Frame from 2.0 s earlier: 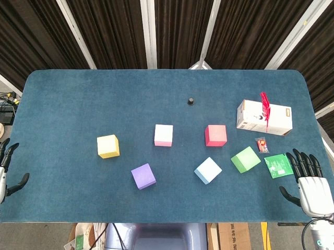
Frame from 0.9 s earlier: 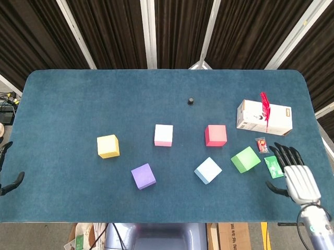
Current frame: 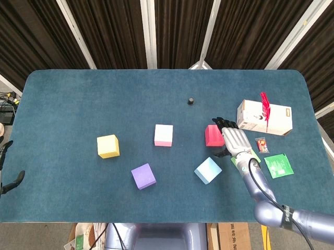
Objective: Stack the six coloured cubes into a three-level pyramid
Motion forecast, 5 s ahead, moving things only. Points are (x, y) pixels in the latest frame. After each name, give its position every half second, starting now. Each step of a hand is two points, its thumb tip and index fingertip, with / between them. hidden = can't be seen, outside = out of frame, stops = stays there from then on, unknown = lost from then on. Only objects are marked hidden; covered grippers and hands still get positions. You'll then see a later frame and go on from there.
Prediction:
red cube: (216, 135) (216, 135) (216, 135) (216, 135) (215, 135) (214, 135) (209, 135) (195, 137) (192, 136) (189, 134) (185, 135)
left robot hand: (23, 171)/(13, 141) (21, 170)/(10, 140) (22, 170)/(11, 140) (24, 171)/(12, 141) (23, 170)/(12, 140) (22, 170)/(11, 140) (20, 169)/(7, 140) (16, 169)/(3, 140) (15, 168)/(1, 140) stops
right robot hand: (215, 155)/(213, 119) (213, 152)/(210, 119) (216, 150)/(212, 120) (217, 147)/(213, 121) (215, 145)/(212, 122) (214, 144)/(212, 123) (209, 143)/(207, 123) (195, 145)/(192, 124) (190, 144)/(188, 124) (187, 143)/(185, 122) (183, 144)/(182, 123)

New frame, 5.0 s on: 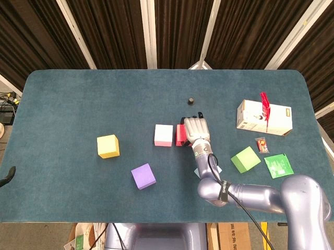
left robot hand: (14, 167)/(0, 139) (13, 167)/(0, 139) (13, 167)/(0, 139) (12, 167)/(0, 139) (12, 167)/(0, 139) (12, 167)/(0, 139) (12, 167)/(0, 139) (13, 166)/(0, 139) (20, 168)/(7, 138) (38, 167)/(27, 134) (60, 162)/(56, 128)
right robot hand: (183, 144)/(182, 123) (179, 144)/(178, 123) (177, 144)/(177, 123) (177, 144)/(176, 123) (177, 144)/(176, 124) (176, 144)/(176, 124) (177, 145)/(175, 121) (180, 145)/(177, 116) (217, 142)/(220, 107) (260, 165)/(265, 129) (272, 185)/(277, 151)

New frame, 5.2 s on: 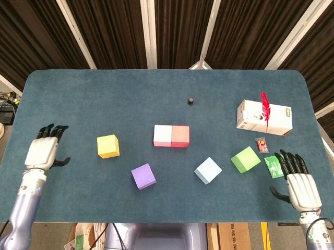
yellow cube: (108, 146) (108, 146) (108, 146) (108, 144) (110, 143) (112, 142) (124, 134) (133, 132) (140, 133) (144, 134) (146, 135)
left robot hand: (69, 159)/(68, 127) (102, 157)/(103, 127) (105, 157)/(106, 128) (104, 154)/(104, 129) (107, 152)/(108, 130) (109, 151)/(110, 129) (118, 143)/(122, 121) (127, 140)/(132, 120) (134, 141)/(139, 120) (138, 142)/(144, 122) (141, 143)/(147, 122)
right robot hand: (271, 187)/(276, 154) (274, 187)/(278, 152) (272, 186)/(274, 152) (271, 186)/(272, 153) (273, 186)/(274, 153) (274, 186)/(275, 152) (276, 184)/(279, 151) (279, 183)/(282, 150) (280, 182)/(283, 149) stops

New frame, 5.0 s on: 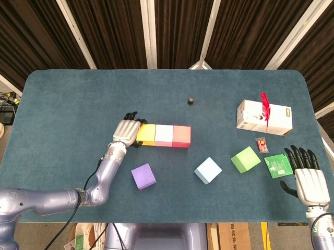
left robot hand: (141, 143)/(147, 122) (141, 142)/(147, 122) (142, 142)/(146, 122) (142, 143)/(148, 122) (142, 144)/(148, 121) (145, 141)/(151, 113) (96, 146)/(97, 111) (51, 163)/(44, 130) (44, 172)/(35, 140) stops
right robot hand: (281, 182)/(285, 148) (282, 182)/(286, 148) (282, 182)/(286, 148) (282, 182)/(287, 148) (282, 182)/(287, 148) (284, 181)/(288, 148) (268, 181)/(269, 147) (252, 177)/(245, 145) (257, 172)/(246, 142) stops

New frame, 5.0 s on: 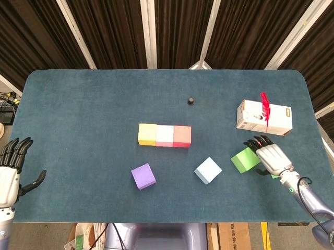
green cube: (245, 159) (245, 159) (245, 160) (243, 159) (240, 156) (232, 149) (218, 140) (202, 134) (189, 131) (180, 131) (175, 130)
left robot hand: (45, 171)/(32, 141) (42, 170)/(28, 139) (41, 169)/(26, 139) (41, 169)/(25, 139) (37, 167)/(21, 138) (32, 165)/(14, 136) (28, 164)/(9, 135) (26, 162)/(7, 133) (24, 161)/(4, 132) (22, 161)/(2, 132) (20, 160)/(0, 131)
right robot hand: (257, 170)/(244, 143) (250, 170)/(238, 146) (249, 170)/(238, 148) (247, 169)/(238, 148) (243, 166)/(234, 144) (233, 159)/(228, 136) (215, 149)/(215, 126) (197, 144)/(200, 119) (184, 141)/(188, 116) (175, 141)/(178, 116) (171, 140)/(173, 115)

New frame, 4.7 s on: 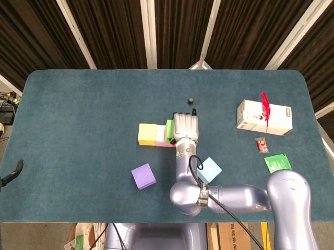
robot's left hand: (6, 144) (4, 143) (4, 143) (3, 143) (3, 143) (2, 143) (1, 143) (0, 142) stops
robot's right hand: (177, 126) (175, 123) (175, 122) (176, 123) (176, 123) (176, 123) (175, 122) stops

